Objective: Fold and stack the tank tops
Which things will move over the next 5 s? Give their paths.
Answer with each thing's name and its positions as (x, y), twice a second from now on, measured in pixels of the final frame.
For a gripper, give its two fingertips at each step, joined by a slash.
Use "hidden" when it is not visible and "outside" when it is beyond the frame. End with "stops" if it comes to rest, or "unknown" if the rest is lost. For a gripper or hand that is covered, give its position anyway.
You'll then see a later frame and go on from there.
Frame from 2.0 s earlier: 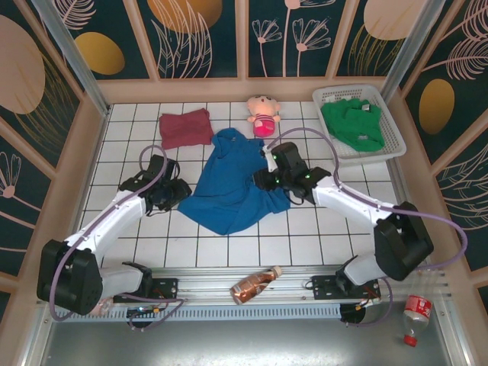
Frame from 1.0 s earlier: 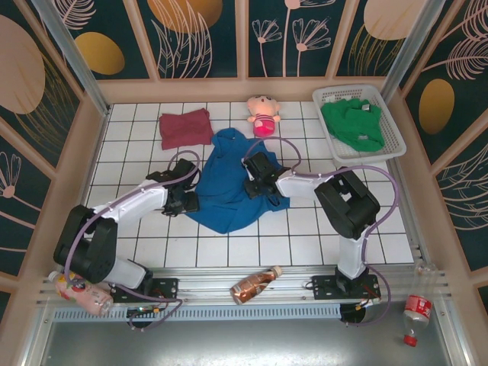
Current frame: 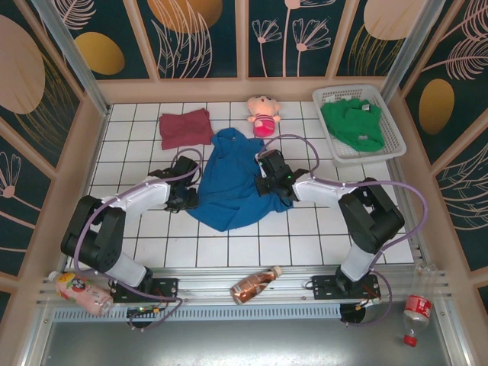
blue tank top: (237, 181) (237, 181) (237, 181) (238, 180) (240, 173) (241, 141) (227, 103) (223, 104) (224, 131) (225, 162) (228, 180)
robot's left gripper: (184, 204)/(192, 204) (185, 201)/(187, 201) (175, 189)/(176, 189) (174, 191)/(175, 191) (170, 188)/(170, 188) (160, 137)/(161, 137) (107, 47)/(108, 47) (101, 37)/(102, 36) (100, 32)/(100, 31) (138, 171)/(138, 171) (160, 233)/(161, 232)
robot's right gripper: (263, 180)/(263, 180) (264, 184)/(264, 184) (268, 190)/(269, 190) (274, 194)/(276, 194) (288, 202)/(288, 201) (305, 143)/(305, 143) (334, 56)/(334, 56) (328, 21)/(328, 21) (310, 23)/(310, 23) (296, 154)/(296, 154) (301, 209)/(301, 208)

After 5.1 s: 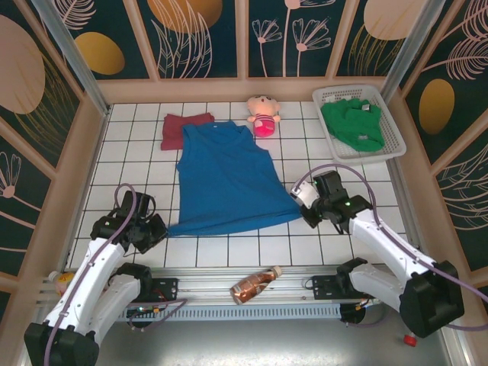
blue tank top: (229, 183) (230, 191) (230, 194) stops
robot's left gripper: (163, 235)/(163, 234) (173, 247)/(178, 244) (179, 202)/(194, 196) (192, 190)/(206, 188) (191, 192)/(205, 191) (192, 182)/(206, 181) (193, 183)/(206, 182) (191, 180)/(204, 179) (190, 178)/(203, 178) (177, 147)/(191, 145) (174, 132)/(186, 129)
robot's right gripper: (303, 208)/(303, 208) (301, 222)/(306, 215) (286, 184)/(298, 177) (272, 214)/(280, 215) (285, 227)/(291, 227) (246, 211)/(254, 206) (240, 232)/(244, 225) (248, 251)/(249, 245) (250, 248)/(252, 239) (255, 212)/(264, 209) (257, 221)/(266, 218)

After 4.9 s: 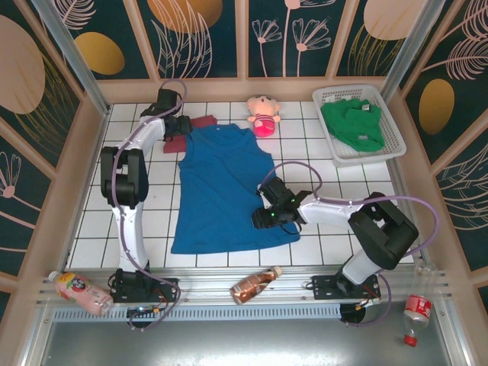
blue tank top: (229, 194) (231, 194) (239, 194) (249, 197) (260, 201) (266, 203) (268, 201) (262, 197) (258, 193) (253, 192) (251, 202)
robot's left gripper: (173, 130)/(186, 127) (167, 135)/(179, 131) (171, 135)/(180, 132) (167, 133)/(175, 131) (162, 132)/(173, 130) (194, 138)/(205, 136) (212, 186)/(218, 185) (198, 210)/(205, 207) (199, 175)/(211, 171) (193, 171)/(204, 169) (181, 202)/(192, 198)
robot's right gripper: (257, 221)/(266, 219) (262, 217)/(271, 215) (275, 214)/(284, 214) (296, 218)/(305, 219) (305, 204)/(316, 206) (290, 201)/(301, 203) (294, 194)/(305, 196) (288, 181)/(298, 181) (278, 171)/(288, 169) (268, 223)/(279, 221) (282, 234)/(294, 233)

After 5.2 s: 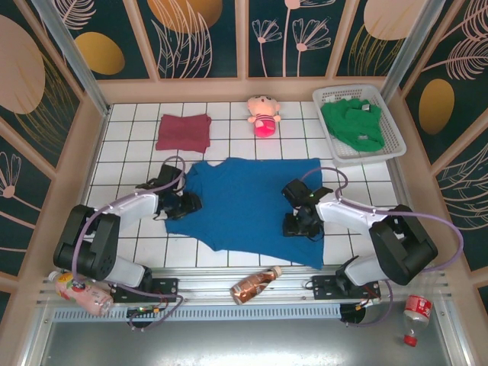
blue tank top: (251, 207) (246, 205) (241, 203) (236, 202) (231, 201) (231, 201) (231, 201) (231, 199) (229, 194) stops
robot's left gripper: (187, 212)/(198, 207) (194, 205)/(205, 201) (177, 203)/(188, 199) (159, 198)/(173, 194) (178, 221)/(193, 215) (193, 245)/(207, 236) (198, 242)/(202, 238) (201, 231)/(202, 231) (198, 212)/(199, 211) (201, 206)/(204, 205) (195, 203)/(206, 200)
robot's right gripper: (289, 234)/(301, 234) (298, 226)/(311, 227) (283, 220)/(295, 220) (272, 208)/(283, 203) (280, 245)/(283, 232) (290, 259)/(290, 249) (290, 255)/(290, 252) (290, 243)/(290, 243) (289, 222)/(289, 222) (290, 211)/(290, 211) (290, 207)/(291, 204)

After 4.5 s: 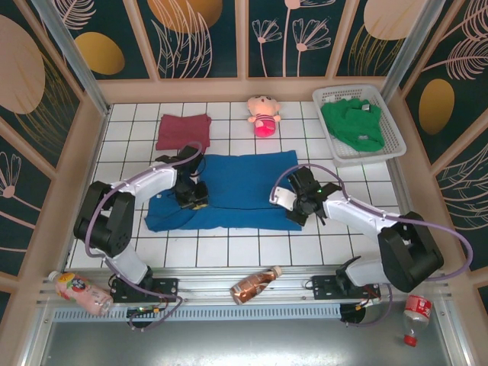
blue tank top: (228, 192) (228, 191) (228, 191) (228, 191) (228, 191) (227, 191) (227, 191) (227, 191) (226, 191) (231, 200) (236, 207)
robot's left gripper: (201, 206)/(204, 205) (196, 203)/(206, 200) (165, 210)/(180, 204) (147, 235)/(161, 228) (137, 222)/(150, 217) (138, 215)/(151, 210) (131, 205)/(148, 199) (135, 208)/(151, 202) (177, 192)/(190, 188) (178, 212)/(190, 206) (177, 191)/(191, 184)
robot's right gripper: (290, 211)/(290, 211) (290, 207)/(291, 205) (291, 206)/(293, 202) (291, 206)/(293, 202) (291, 206)/(293, 202) (294, 202)/(299, 194) (278, 187)/(287, 180) (264, 195)/(273, 190) (266, 204)/(275, 203) (273, 211)/(283, 211) (289, 200)/(301, 202)

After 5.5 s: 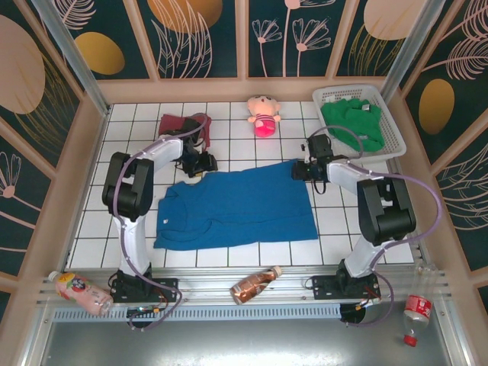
robot's left gripper: (201, 174)/(213, 170) (208, 172)/(214, 170) (211, 166)/(212, 166) (209, 161)/(211, 160) (205, 173)/(214, 171) (212, 173)/(212, 173) (209, 163)/(209, 163) (208, 174)/(209, 174) (208, 188)/(209, 188) (208, 199)/(210, 199) (201, 186)/(213, 185)
robot's right gripper: (296, 172)/(308, 172) (294, 163)/(305, 163) (294, 161)/(297, 161) (297, 155)/(297, 155) (297, 155)/(297, 155) (297, 156)/(297, 156) (298, 156)/(298, 156) (299, 167)/(299, 167) (305, 182)/(305, 182) (305, 193)/(305, 193) (305, 195)/(313, 191)

